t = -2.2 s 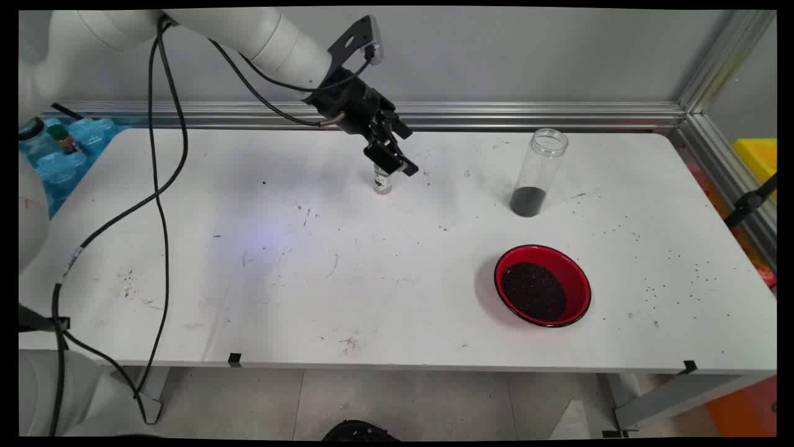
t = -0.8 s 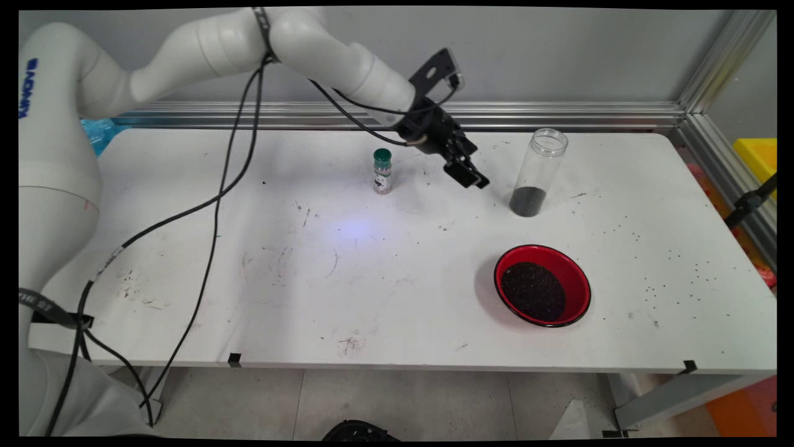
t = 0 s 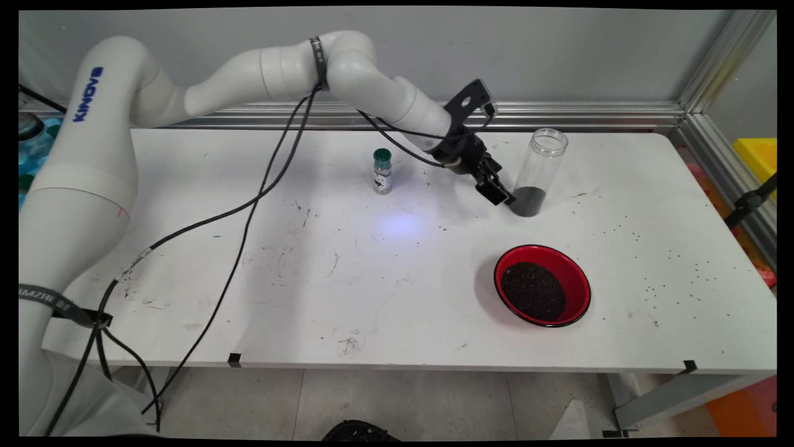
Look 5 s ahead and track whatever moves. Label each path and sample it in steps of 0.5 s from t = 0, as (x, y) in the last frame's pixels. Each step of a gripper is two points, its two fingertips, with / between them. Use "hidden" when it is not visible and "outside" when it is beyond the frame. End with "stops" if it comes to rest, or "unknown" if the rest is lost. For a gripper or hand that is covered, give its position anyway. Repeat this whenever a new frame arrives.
clear plastic jar: (538, 173) (538, 173) (538, 173) (538, 173) (538, 171) (539, 167) (543, 156) (550, 147) (558, 147) (567, 156) (570, 176)
black robot gripper: (511, 202)/(499, 169) (521, 206)/(508, 174) (529, 209)/(515, 179) (533, 211)/(520, 181) (534, 207)/(524, 186) (536, 203)/(526, 185) (539, 194)/(529, 174) (542, 187)/(532, 165) (546, 185)/(537, 159) (549, 191)/(545, 158) (549, 204)/(552, 165)

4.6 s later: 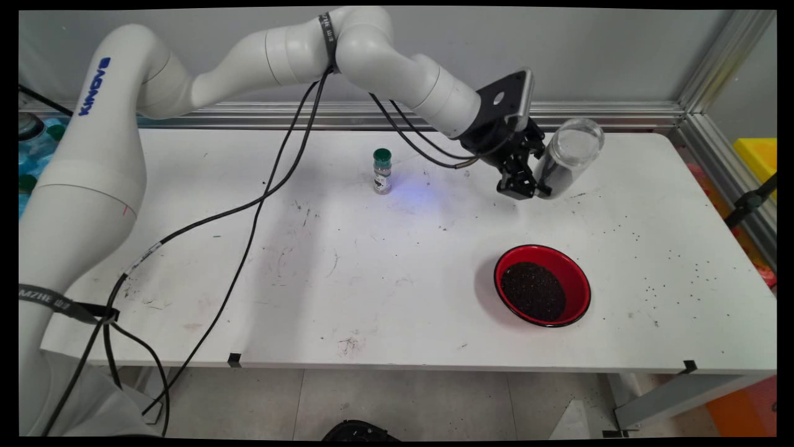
clear plastic jar: (568, 158) (571, 181) (563, 198) (556, 216) (557, 220) (566, 215) (575, 209) (581, 204) (587, 200) (593, 197) (598, 195)
black robot gripper: (550, 192)/(547, 158) (548, 206)/(553, 167) (544, 210)/(562, 177) (540, 212)/(570, 188) (549, 207)/(583, 189) (568, 196)/(598, 182) (587, 184)/(614, 174) (601, 179)/(625, 170) (614, 177)/(634, 167) (625, 176)/(641, 164) (632, 175)/(647, 163)

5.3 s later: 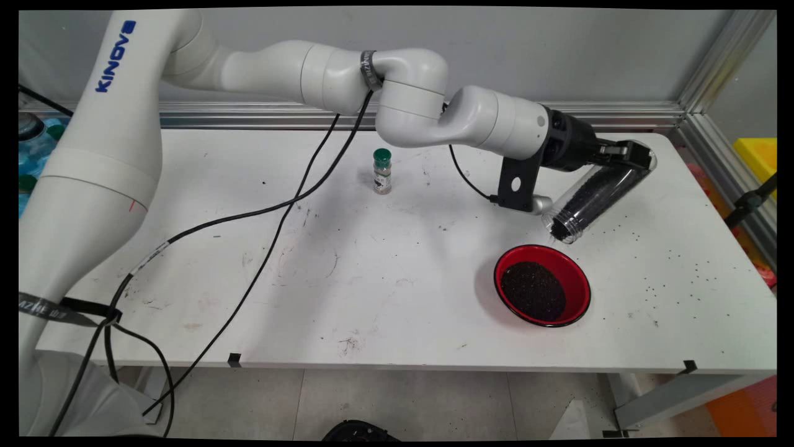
clear plastic jar: (599, 195) (602, 195) (605, 196) (609, 197) (613, 199) (616, 199) (618, 200) (621, 200) (623, 201) stops
black robot gripper: (635, 175)/(650, 163) (639, 176)/(654, 164) (645, 179)/(660, 168) (649, 181)/(664, 170) (654, 184)/(669, 173) (658, 185)/(673, 174) (662, 186)/(677, 175) (665, 188)/(680, 177) (668, 189)/(683, 178) (671, 191)/(686, 180) (675, 193)/(690, 182)

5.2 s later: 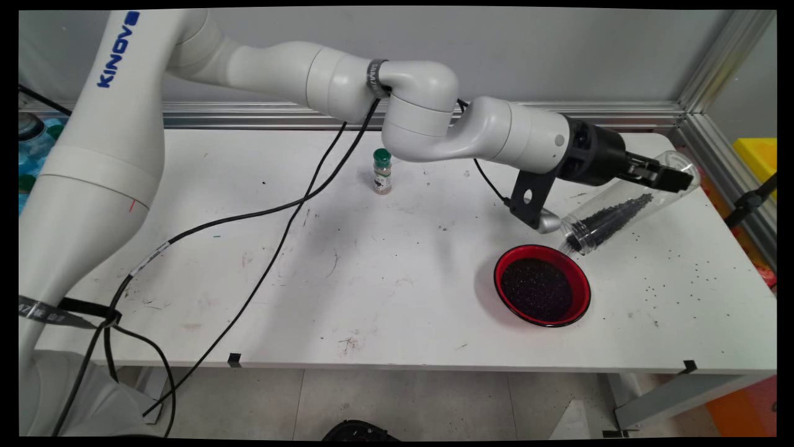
clear plastic jar: (629, 202) (630, 202) (632, 202) (632, 201) (631, 199) (632, 195) (633, 191) stops
black robot gripper: (676, 194)/(691, 183) (679, 195)/(694, 184) (680, 194)/(695, 183) (680, 193)/(695, 181) (678, 188)/(693, 177) (677, 182)/(691, 170) (678, 176)/(693, 164) (679, 171)/(694, 158) stops

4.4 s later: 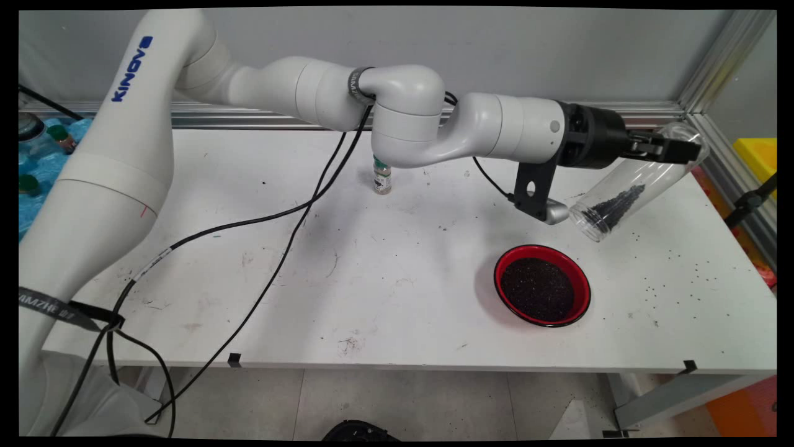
clear plastic jar: (638, 181) (635, 185) (633, 188) (625, 195) (615, 202) (607, 202) (599, 201) (597, 192) (598, 178) (600, 163) (597, 153)
black robot gripper: (684, 166)/(698, 153) (680, 167)/(695, 153) (677, 168)/(691, 154) (658, 169)/(676, 157) (636, 171)/(659, 161) (614, 179)/(642, 163) (591, 186)/(625, 165) (581, 187)/(611, 160) (579, 184)/(599, 152) (577, 182)/(588, 144) (574, 179)/(578, 143)

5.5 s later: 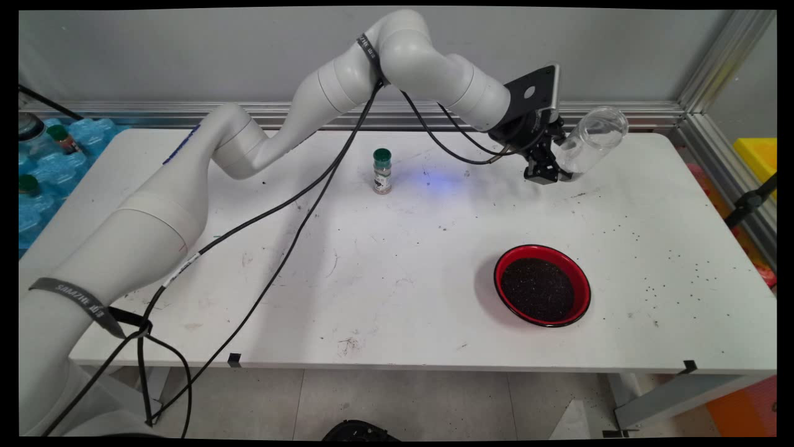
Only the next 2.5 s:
clear plastic jar: (592, 143) (584, 148) (576, 153) (566, 158) (557, 164) (548, 169)
black robot gripper: (571, 176)/(568, 143) (564, 183)/(559, 154) (558, 190)/(550, 165) (553, 196)/(545, 173) (548, 203)/(539, 180) (543, 209)/(535, 187)

